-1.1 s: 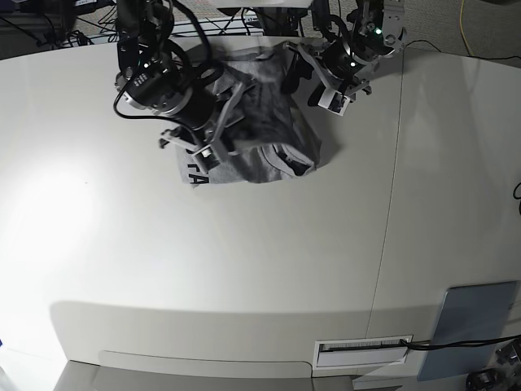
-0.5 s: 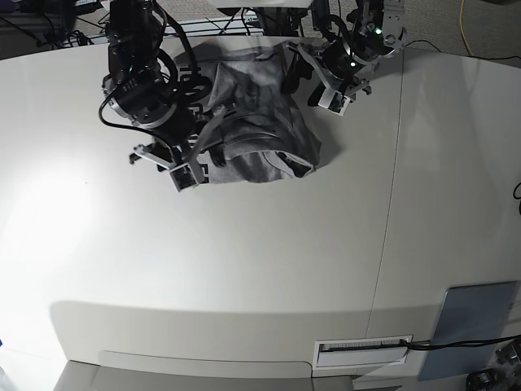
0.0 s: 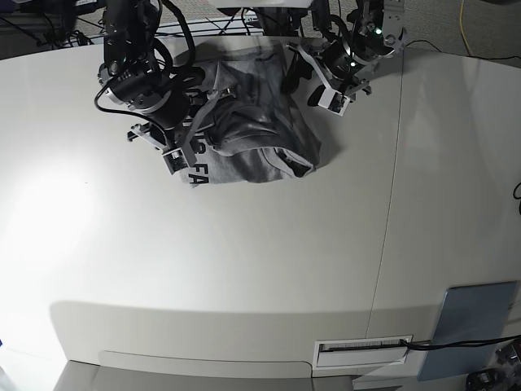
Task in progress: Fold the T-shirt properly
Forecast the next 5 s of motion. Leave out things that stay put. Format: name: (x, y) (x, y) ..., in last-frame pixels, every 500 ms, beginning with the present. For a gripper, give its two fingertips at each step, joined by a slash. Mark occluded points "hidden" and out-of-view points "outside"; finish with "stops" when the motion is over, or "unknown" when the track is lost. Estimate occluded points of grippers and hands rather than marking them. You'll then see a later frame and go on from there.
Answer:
grey printed T-shirt: (243, 119) (243, 118) (242, 118) (242, 118) (242, 118) (241, 119) (241, 119) (250, 121) (259, 124) (267, 125) (265, 125)
robot's left gripper: (310, 104)/(287, 93) (310, 104)/(287, 93) (310, 104)/(287, 93) (311, 107)/(287, 95) (355, 121)/(330, 109) (298, 98)/(297, 98) (258, 58)/(257, 58) (267, 82)/(266, 82) (338, 134)/(338, 134) (341, 152)/(341, 152) (366, 141)/(365, 141)
robot's right gripper: (218, 131)/(202, 137) (237, 126)/(237, 127) (283, 57)/(283, 57) (298, 47)/(289, 61) (265, 78)/(254, 90) (198, 167)/(198, 167) (191, 211)/(191, 211) (189, 191)/(188, 191) (194, 161)/(193, 161) (209, 100)/(209, 100) (152, 109)/(151, 109)

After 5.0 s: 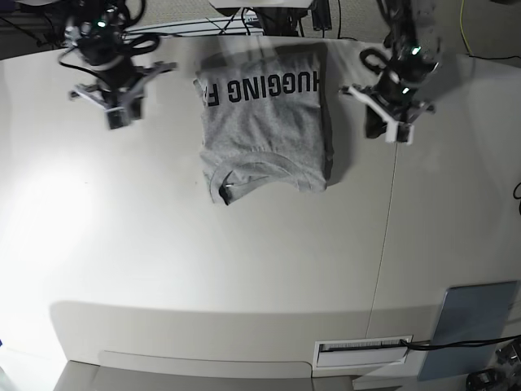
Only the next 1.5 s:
robot's left gripper: (370, 138)/(370, 138) (395, 23)/(395, 23) outside outside
robot's right gripper: (144, 108)/(143, 108) (85, 26)/(85, 26) outside outside

